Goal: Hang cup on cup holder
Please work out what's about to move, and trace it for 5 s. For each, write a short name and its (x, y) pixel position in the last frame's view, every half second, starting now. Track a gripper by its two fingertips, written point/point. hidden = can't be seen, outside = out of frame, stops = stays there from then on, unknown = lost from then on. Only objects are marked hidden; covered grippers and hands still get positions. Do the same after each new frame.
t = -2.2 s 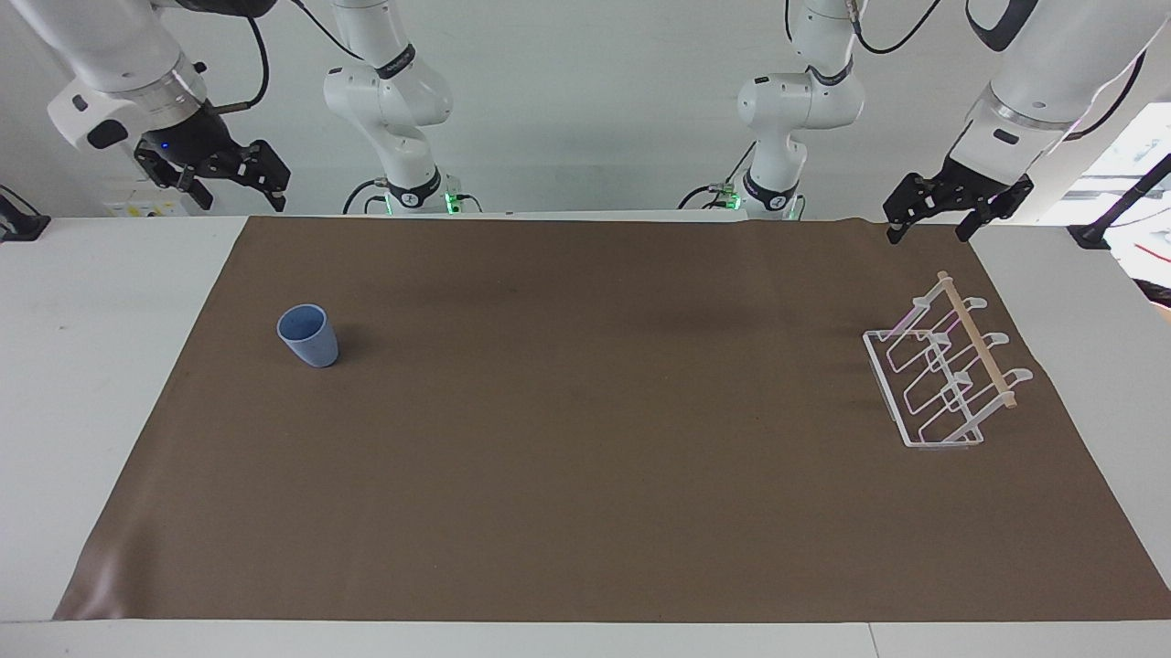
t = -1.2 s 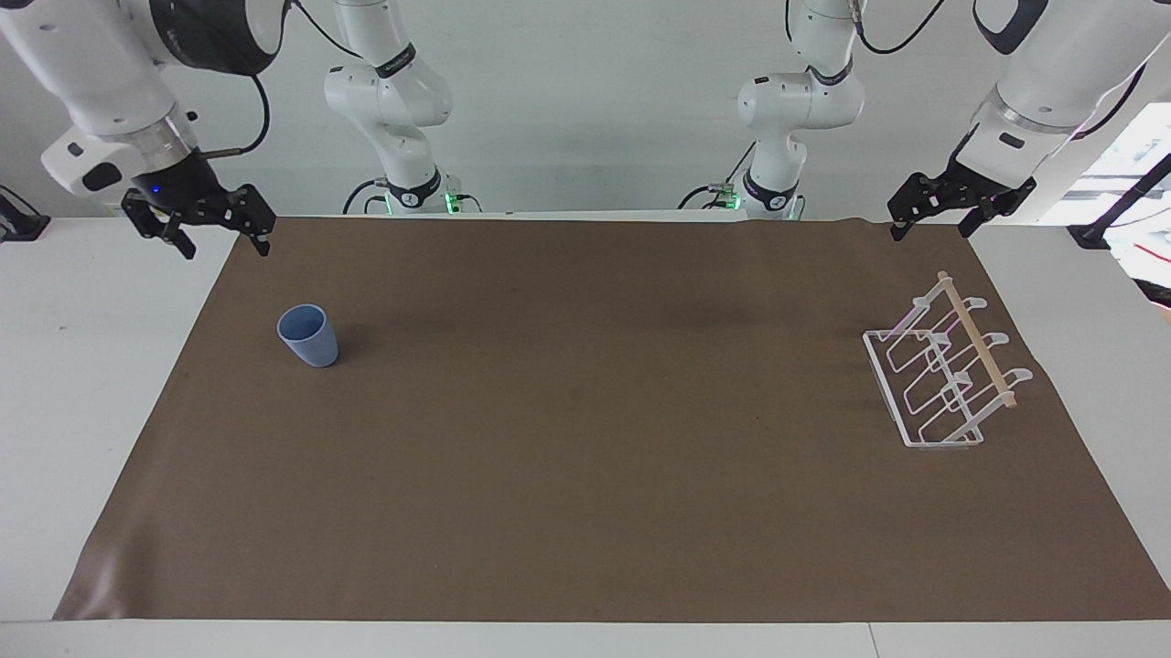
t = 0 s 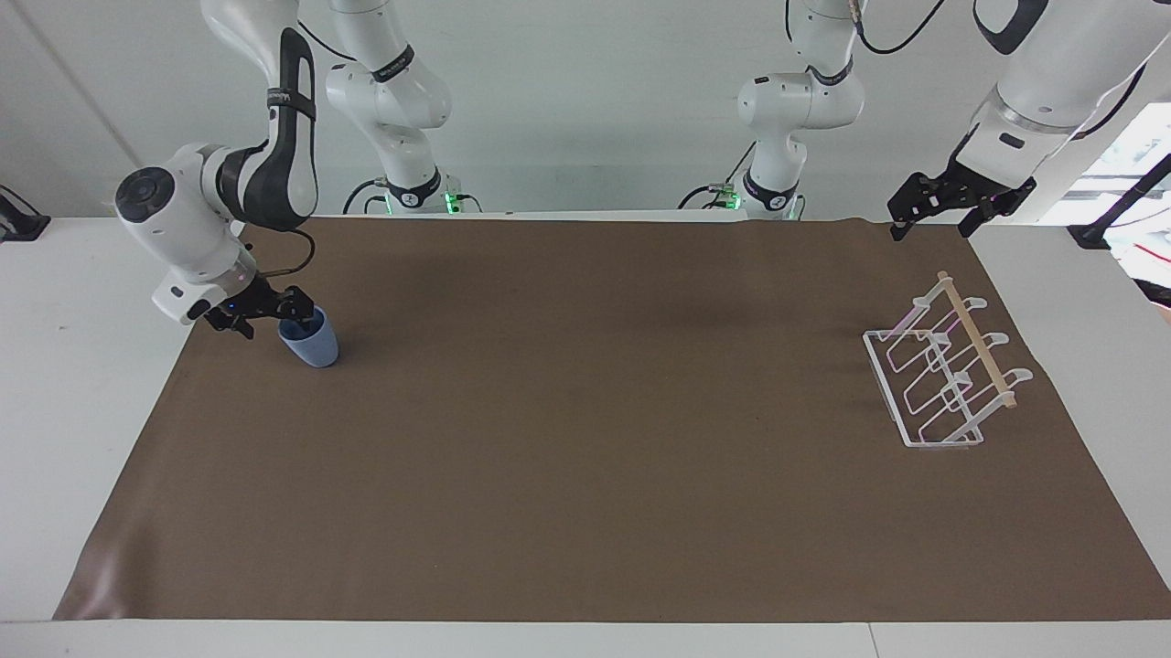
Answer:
blue cup: (307, 334) (309, 336) (313, 334) (374, 300) (477, 257) (593, 237) (642, 232) stops
robot's left gripper: (900, 234)/(963, 230) (900, 234)/(963, 230) (901, 234)/(965, 229) (903, 234)/(967, 229) (900, 239)/(958, 228) (781, 258)/(809, 229) (732, 242)/(726, 198) (680, 228)/(678, 182) (662, 248)/(659, 202) (653, 261)/(649, 217) (642, 259)/(641, 224)
robot's right gripper: (255, 335)/(307, 327) (274, 337)/(306, 332) (293, 338)/(295, 337) (335, 306)/(338, 305) (453, 268)/(455, 266) (575, 245)/(576, 243) (628, 236)/(630, 235) stops

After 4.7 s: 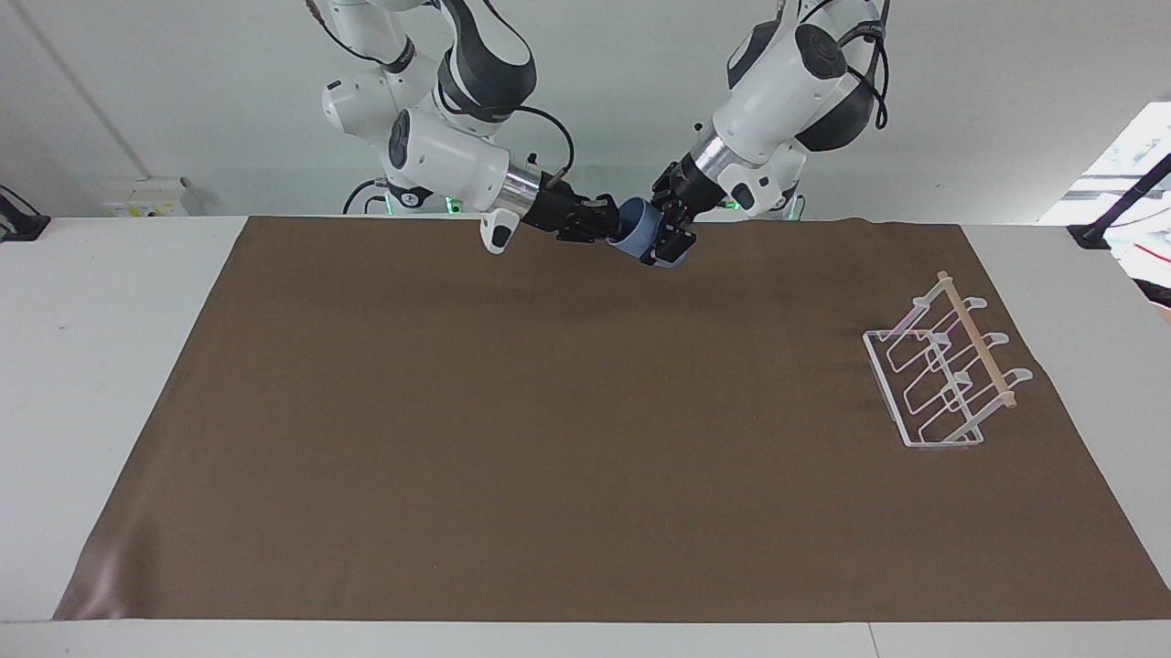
blue cup: (648, 232) (645, 231) (641, 232) (656, 244) (716, 261) (842, 291) (941, 329) (977, 356) (985, 361) (973, 361) (954, 382)
robot's left gripper: (647, 260)/(645, 222) (641, 258)/(641, 224) (639, 258)/(640, 224) (643, 267)/(645, 233) (725, 291)/(729, 259) (853, 312)/(870, 275) (946, 359)/(964, 314) (986, 390)/(994, 343) (989, 389)/(992, 344) (985, 381)/(987, 337) (984, 384)/(983, 332)
robot's right gripper: (630, 238)/(631, 238) (626, 237)/(627, 237) (624, 238)/(629, 236) (497, 268)/(533, 259) (308, 270)/(356, 271) (211, 213)/(276, 219) (210, 199)/(278, 202) stops

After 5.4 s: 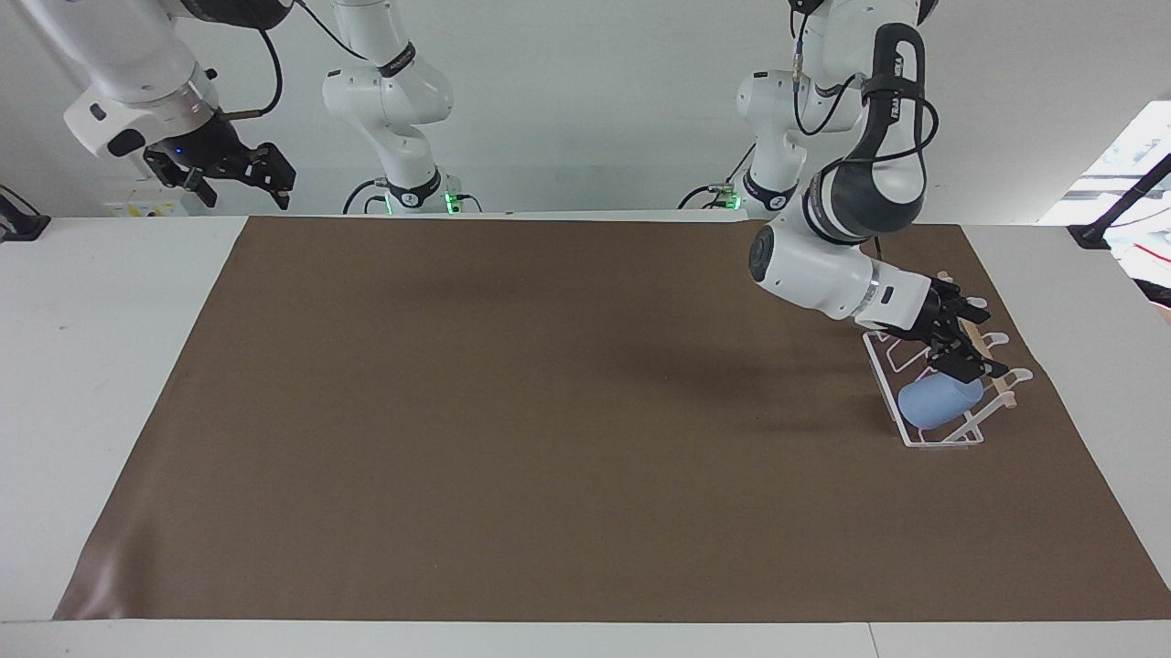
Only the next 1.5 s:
robot's left gripper: (1005, 369)/(989, 319) (1022, 348)/(1023, 287) (1019, 339)/(1057, 291) (955, 286)/(1017, 264)

